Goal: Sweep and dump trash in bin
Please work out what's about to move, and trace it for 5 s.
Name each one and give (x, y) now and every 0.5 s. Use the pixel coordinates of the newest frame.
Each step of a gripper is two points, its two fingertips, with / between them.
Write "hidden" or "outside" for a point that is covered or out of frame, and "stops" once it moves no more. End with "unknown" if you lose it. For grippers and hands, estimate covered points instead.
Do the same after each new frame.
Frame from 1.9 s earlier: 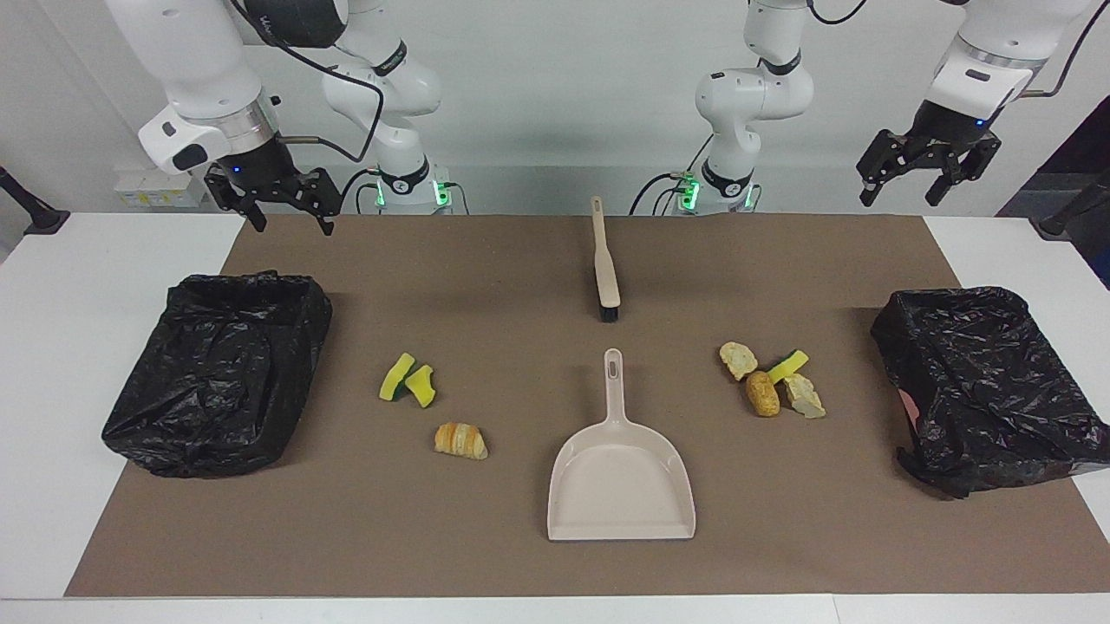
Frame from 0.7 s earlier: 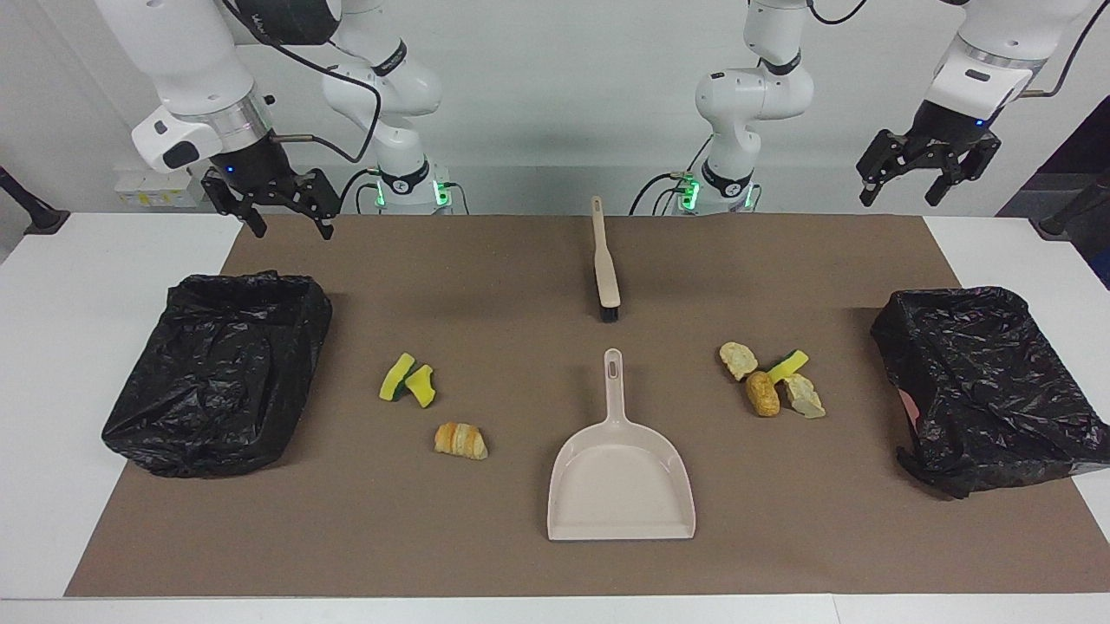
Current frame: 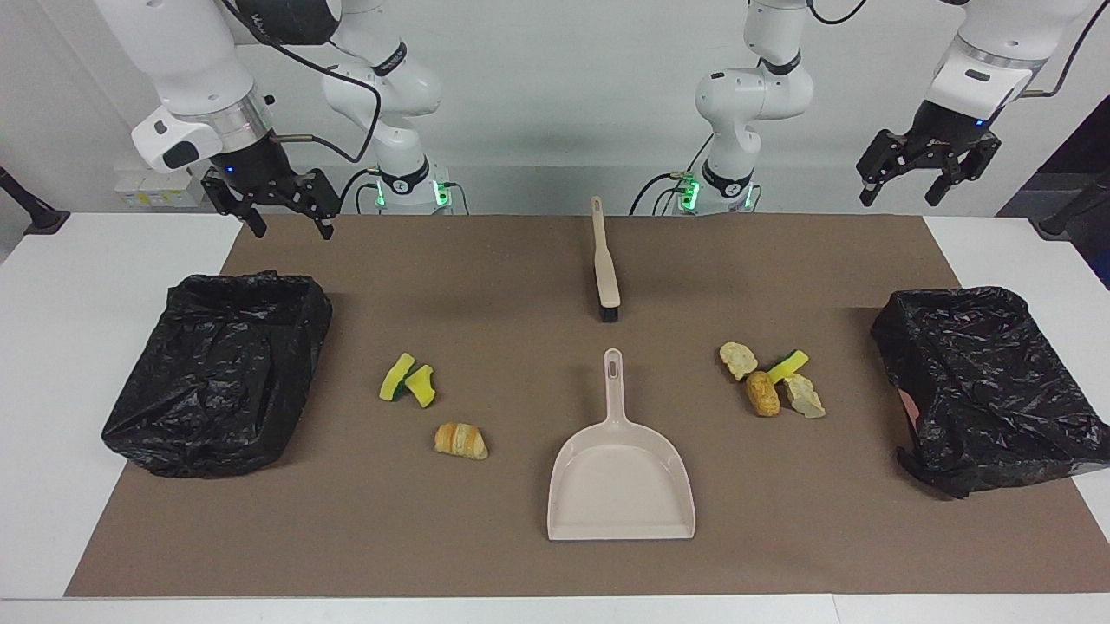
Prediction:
beige dustpan: (619, 470) (619, 470) (619, 470) (619, 470) (619, 470) (619, 470) (619, 470) (620, 470) (616, 467) (595, 456) (560, 437)
robot's left gripper: (869, 202)/(930, 201) (869, 202)/(930, 201) (869, 202)/(930, 201) (864, 202)/(926, 201) (845, 197)/(904, 196) (844, 198)/(901, 197) (837, 206)/(893, 205) (835, 208)/(890, 207) (833, 208)/(889, 207) (818, 212)/(873, 213) (709, 214)/(760, 218)
robot's right gripper: (264, 234)/(326, 236) (262, 232)/(323, 234) (253, 226)/(313, 231) (311, 246)/(371, 245) (384, 307)/(442, 305) (483, 358)/(538, 354) (569, 374)/(621, 373) (582, 389)/(628, 387) (596, 391)/(617, 389) (585, 380)/(603, 379) (505, 338)/(524, 333)

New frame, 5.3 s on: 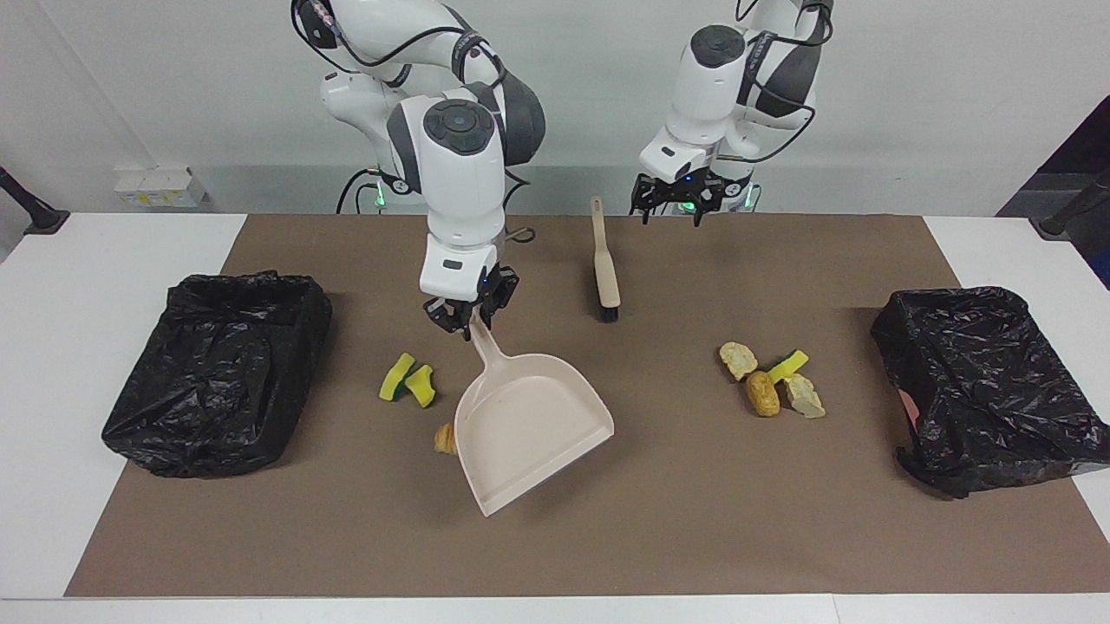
beige dustpan: (525, 419) (537, 380) (517, 353) (523, 348) stops
robot's left gripper: (646, 223)/(693, 224) (580, 231)/(621, 231) (573, 225)/(612, 226) (586, 228)/(599, 228) (604, 229)/(608, 229) (610, 230)/(614, 230) (607, 233)/(620, 232) (591, 232)/(630, 231) (603, 238)/(617, 237) (610, 240)/(615, 240) (597, 239)/(630, 238)
robot's right gripper: (466, 336)/(484, 328) (463, 324)/(474, 311) (437, 334)/(442, 318) (445, 339)/(446, 323) (445, 336)/(446, 320) (445, 336)/(447, 320) (446, 336)/(447, 320) (445, 336)/(447, 320) (446, 329)/(447, 314) (457, 331)/(458, 316) (456, 330)/(458, 315)

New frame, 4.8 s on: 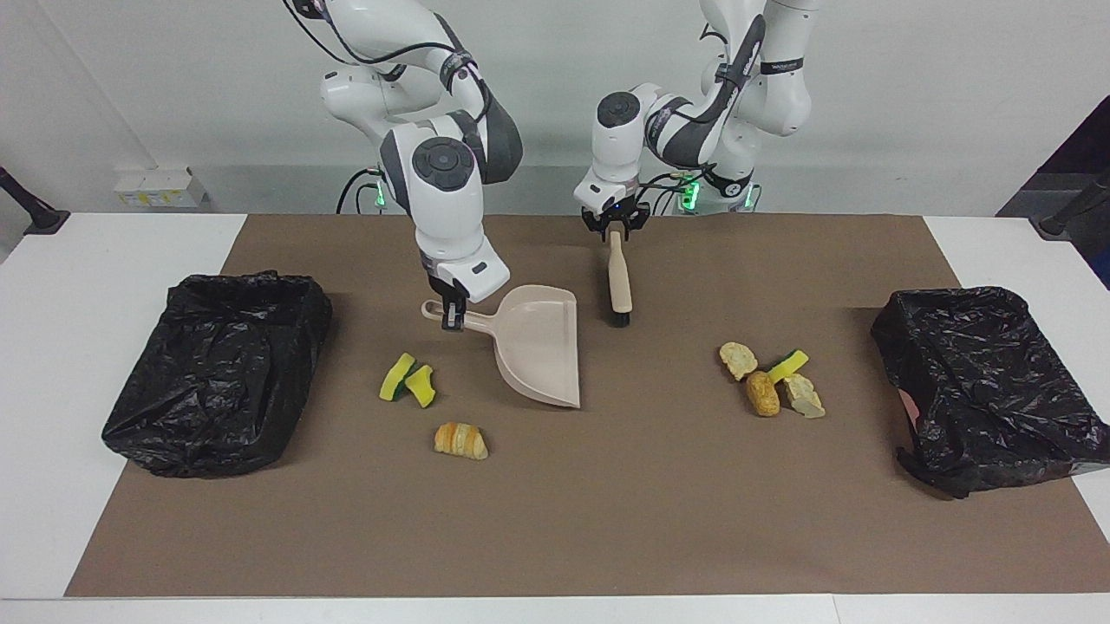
beige dustpan: (529, 341) (529, 343) (529, 343) (532, 344) (549, 350) (559, 352) (560, 352) (560, 352) (574, 352) stops
beige hand brush with black bristles: (619, 274) (619, 274) (620, 274) (644, 280) (773, 305) (839, 341) (811, 358) (741, 340) (659, 325) (632, 314) (720, 336)
pale bread chunk: (737, 359) (737, 359) (737, 359) (737, 359) (737, 359) (737, 359) (721, 355) (671, 344) (624, 321) (595, 319) (598, 320)
yellow-green sponge piece: (787, 366) (787, 366) (787, 366) (787, 366) (787, 366) (787, 366) (768, 361) (705, 347) (627, 337) (585, 345) (589, 351)
golden-brown bread roll: (761, 393) (761, 393) (761, 393) (761, 393) (761, 393) (761, 393) (749, 394) (709, 397) (663, 406) stops
pale bread chunk: (803, 395) (803, 395) (803, 395) (803, 395) (803, 395) (803, 395) (782, 390) (717, 372) (636, 364) (605, 361) (611, 363)
robot's left gripper: (603, 240)/(623, 239) (594, 240)/(634, 239) (607, 244)/(619, 243) (623, 247)/(634, 246) (747, 266)/(760, 265) (824, 312)/(837, 312) (801, 319)/(813, 320) (722, 305)/(733, 305) (639, 292)/(650, 293) (615, 279)/(626, 280) (710, 289)/(722, 289)
robot's right gripper: (456, 330)/(458, 315) (458, 333)/(459, 318) (458, 333)/(459, 318) (458, 333)/(460, 318) (473, 340)/(475, 326) (487, 343)/(488, 329) (488, 345)/(489, 331) (489, 345)/(490, 331) (502, 346)/(503, 333) stops

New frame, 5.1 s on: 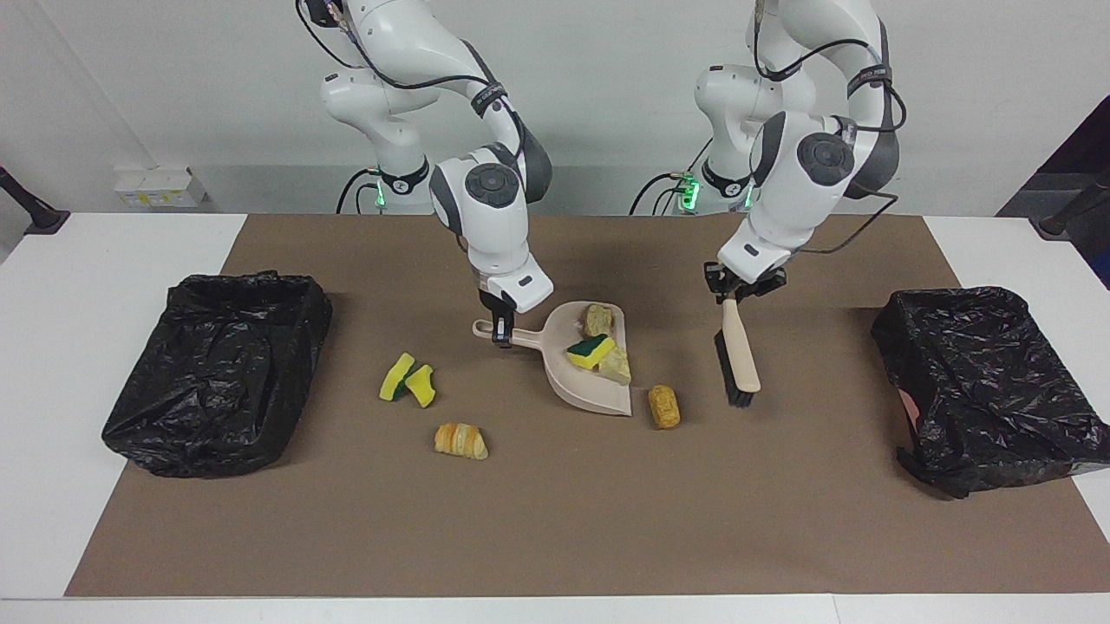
beige dustpan: (578, 354) (578, 354) (578, 354) (578, 354) (543, 353) (494, 352) (413, 344) (316, 331) (219, 327) (162, 335) (139, 329)
beige hand brush with black bristles: (735, 340) (700, 388) (648, 349) (641, 330) (642, 299) (632, 259) (612, 258) stops
pale bread chunk: (598, 321) (598, 321) (598, 319) (597, 322) (564, 321) (519, 318) (442, 308) (349, 295) (263, 293) (225, 309) (229, 320)
yellow-green sponge piece: (590, 352) (589, 351) (584, 344) (572, 336) (535, 336) (485, 338) (403, 331) (306, 318) (216, 311) (182, 323) (199, 338)
golden-brown bread roll: (663, 406) (658, 402) (616, 373) (588, 374) (552, 375) (507, 376) (425, 370) (326, 356) (231, 353) (192, 372) (201, 388)
pale bread chunk: (612, 364) (611, 363) (600, 355) (576, 354) (540, 355) (495, 357) (413, 350) (315, 337) (220, 332) (184, 348) (202, 362)
robot's left gripper: (719, 301)/(732, 302) (699, 351)/(711, 353) (653, 308)/(665, 312) (632, 290)/(644, 292) (677, 256)/(690, 257) (630, 219)/(641, 219) (595, 231)/(606, 231) (591, 233)/(604, 232) (581, 232)/(617, 230) (630, 274)/(670, 266) (725, 288)/(768, 282)
robot's right gripper: (505, 347)/(507, 334) (505, 348)/(507, 334) (505, 348)/(507, 334) (505, 348)/(506, 334) (490, 353)/(492, 339) (420, 351)/(422, 335) (322, 350)/(326, 334) (220, 336)/(225, 320) (101, 312)/(112, 297) (42, 309)/(52, 293) (5, 290)/(13, 271)

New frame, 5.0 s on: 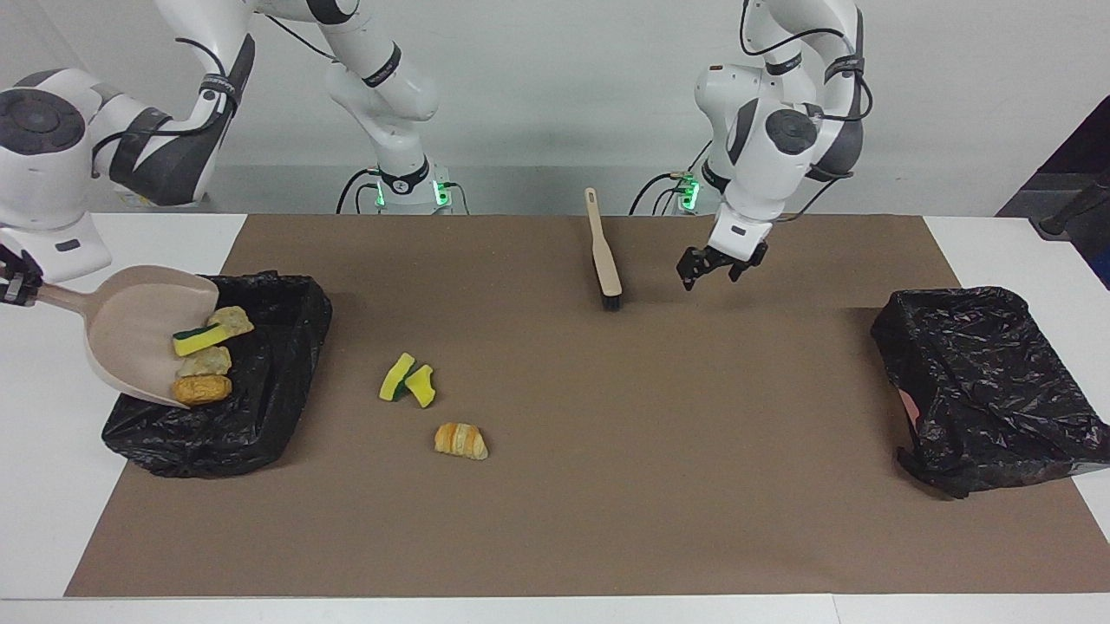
beige dustpan: (139, 329) (94, 328) (155, 330) (251, 331) (358, 362) (442, 417) (528, 433) (594, 438) (606, 439) stops
robot's left gripper: (727, 288)/(770, 282) (797, 264)/(845, 260) (839, 221)/(894, 217) (853, 228)/(910, 223) (852, 229)/(908, 224) (851, 220)/(907, 216) (850, 215)/(907, 211) (850, 214)/(907, 210) (850, 214)/(907, 209) (853, 222)/(910, 218) (809, 286)/(866, 283)
robot's right gripper: (3, 289)/(12, 271) outside (53, 274)/(62, 255) (154, 304)/(164, 288) (270, 332)/(281, 316) (387, 361)/(403, 350) (495, 357)/(512, 350) (576, 359)/(592, 357) (577, 368)/(607, 366) (534, 356)/(588, 354) (403, 353)/(466, 344)

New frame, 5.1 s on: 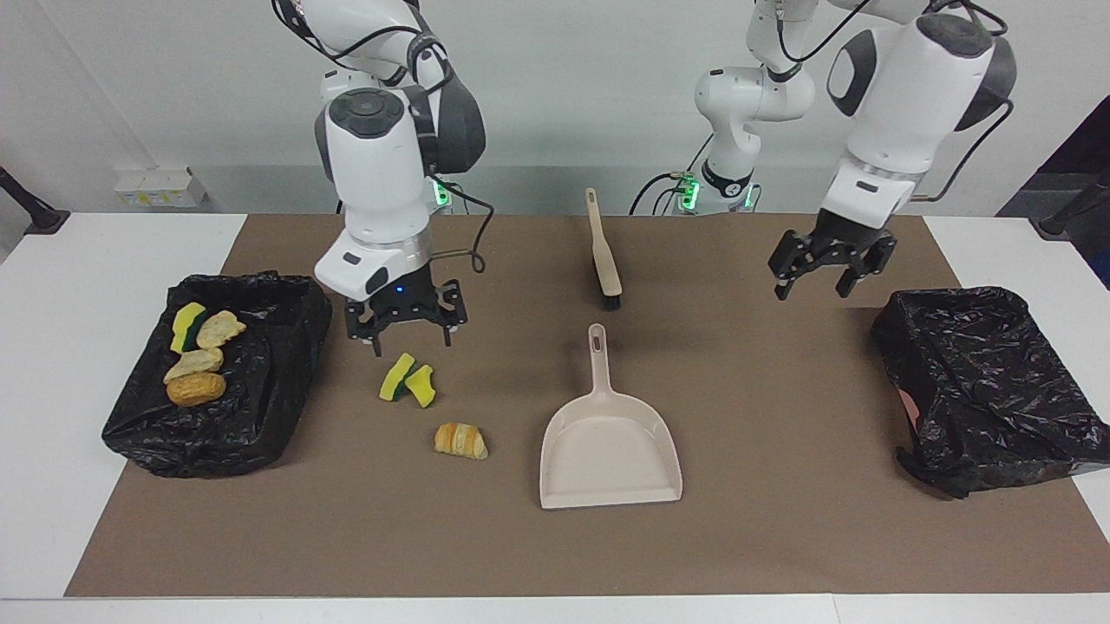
beige dustpan: (609, 440) (609, 440) (609, 440) (609, 440) (609, 440) (612, 441) (639, 448) (702, 436) (745, 406) (742, 372) (744, 361)
robot's left gripper: (783, 296)/(840, 294) (654, 338)/(706, 334) (598, 366)/(646, 362) (570, 359)/(616, 357) (580, 362)/(620, 361) (591, 364)/(609, 363) (633, 370)/(650, 372) (739, 351)/(757, 358) (807, 336)/(821, 348) (813, 320)/(823, 334) (818, 321)/(827, 335)
robot's right gripper: (383, 352)/(445, 343) (283, 286)/(352, 281) (234, 257)/(301, 256) (256, 248)/(319, 246) (302, 252)/(362, 248) (340, 266)/(399, 262) (358, 270)/(415, 265) (439, 286)/(491, 277) (520, 280)/(568, 277) (577, 250)/(620, 247) (575, 233)/(614, 229)

